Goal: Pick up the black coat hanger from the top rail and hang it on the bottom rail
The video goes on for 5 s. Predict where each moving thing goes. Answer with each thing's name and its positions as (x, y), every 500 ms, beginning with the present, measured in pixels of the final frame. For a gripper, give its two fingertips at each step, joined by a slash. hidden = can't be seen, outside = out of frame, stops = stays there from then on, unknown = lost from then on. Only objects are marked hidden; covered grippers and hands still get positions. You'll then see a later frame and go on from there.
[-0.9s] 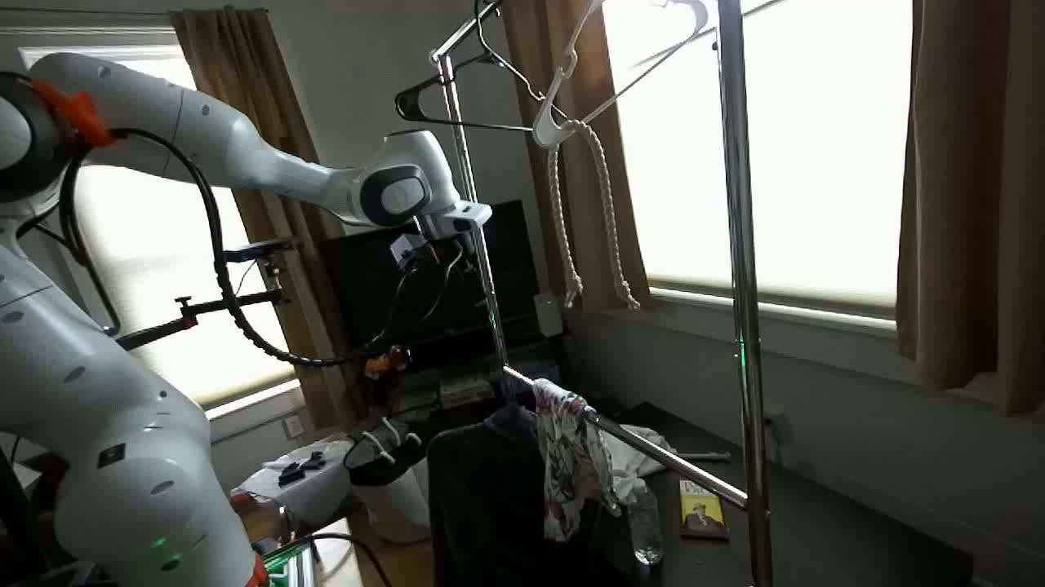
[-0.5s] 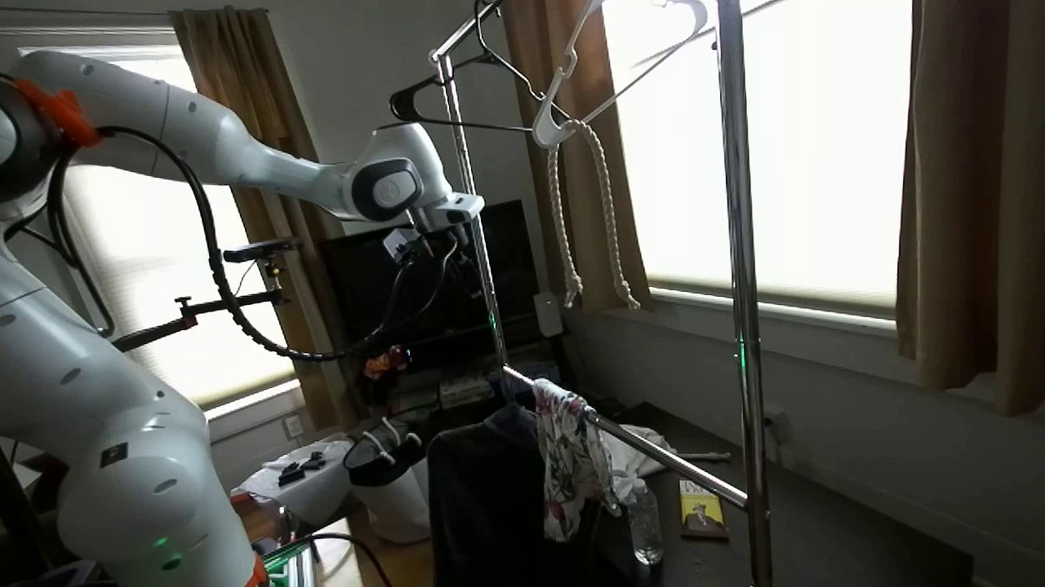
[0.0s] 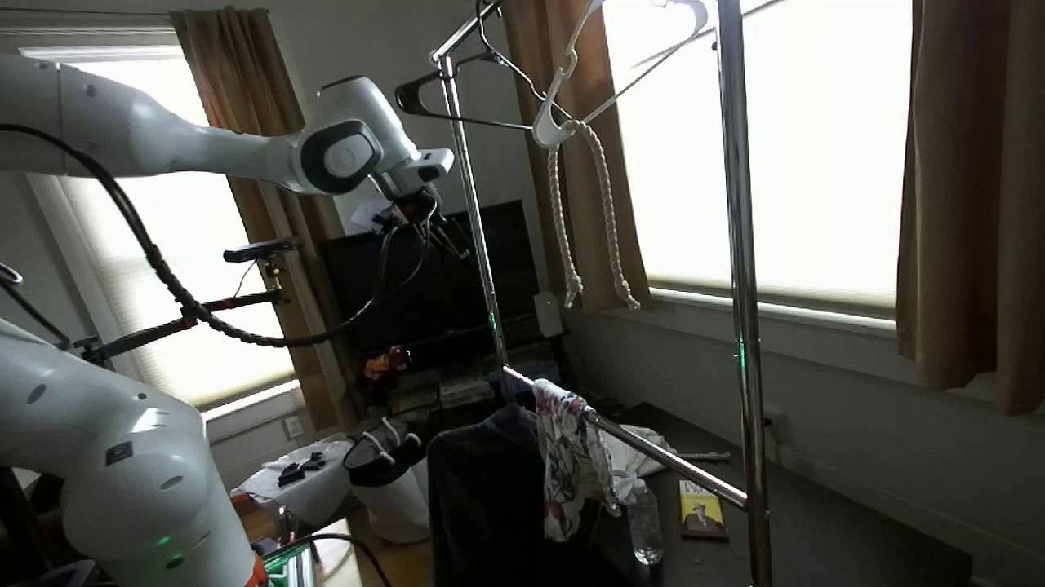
black coat hanger: (487, 88) (503, 90) (494, 81) (500, 91) (501, 89) (502, 88) (507, 84) (515, 77) (484, 59) (488, 91) (555, 201)
gripper: (472, 266)/(450, 257) (476, 249)/(453, 241) (456, 211)/(426, 213) (460, 162)/(430, 160) (451, 86)/(419, 88) (463, 101)/(433, 106) (471, 101)/(454, 111) (470, 98)/(468, 99) (446, 84)/(443, 86) (444, 115)/(442, 116) (493, 220)/(491, 221)

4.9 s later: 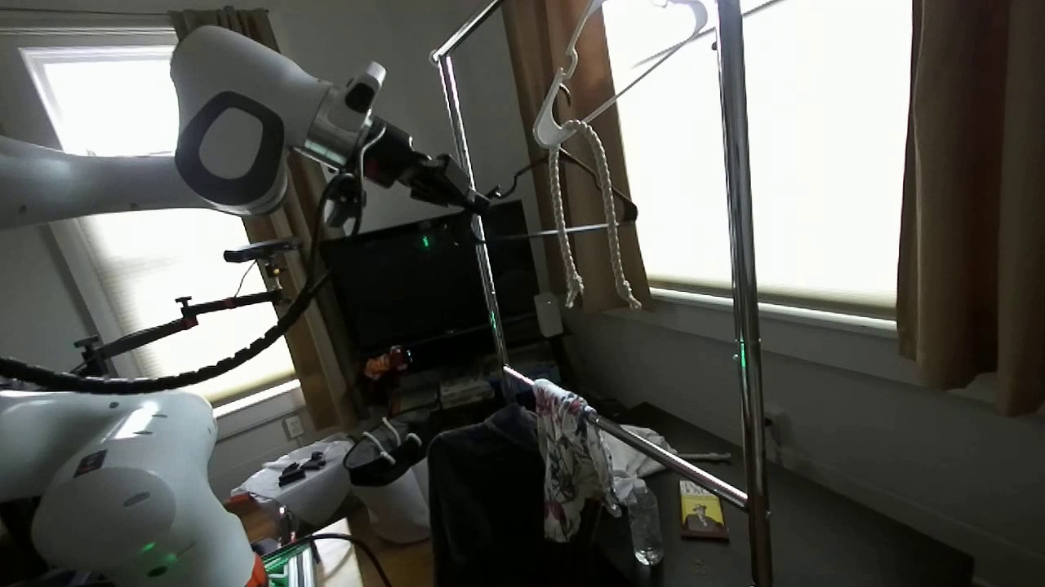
black coat hanger: (554, 187) (564, 285) (549, 344) (534, 399) (540, 435) (547, 471) (569, 487) (591, 502) (600, 515) stops
white braided rope: (589, 209) (608, 210) (622, 208) (634, 206) (619, 208) (604, 210) (598, 210) (591, 210) (581, 209) (599, 207) (603, 205)
gripper: (489, 207)/(487, 208) (480, 290)/(478, 290) (474, 292)/(472, 293) (423, 357)/(421, 359) (413, 414)/(410, 415) (486, 426)/(483, 425) (505, 420)/(503, 419) (537, 451)/(535, 450) (552, 473)/(550, 472) (554, 474)/(551, 473) (561, 461)/(558, 461)

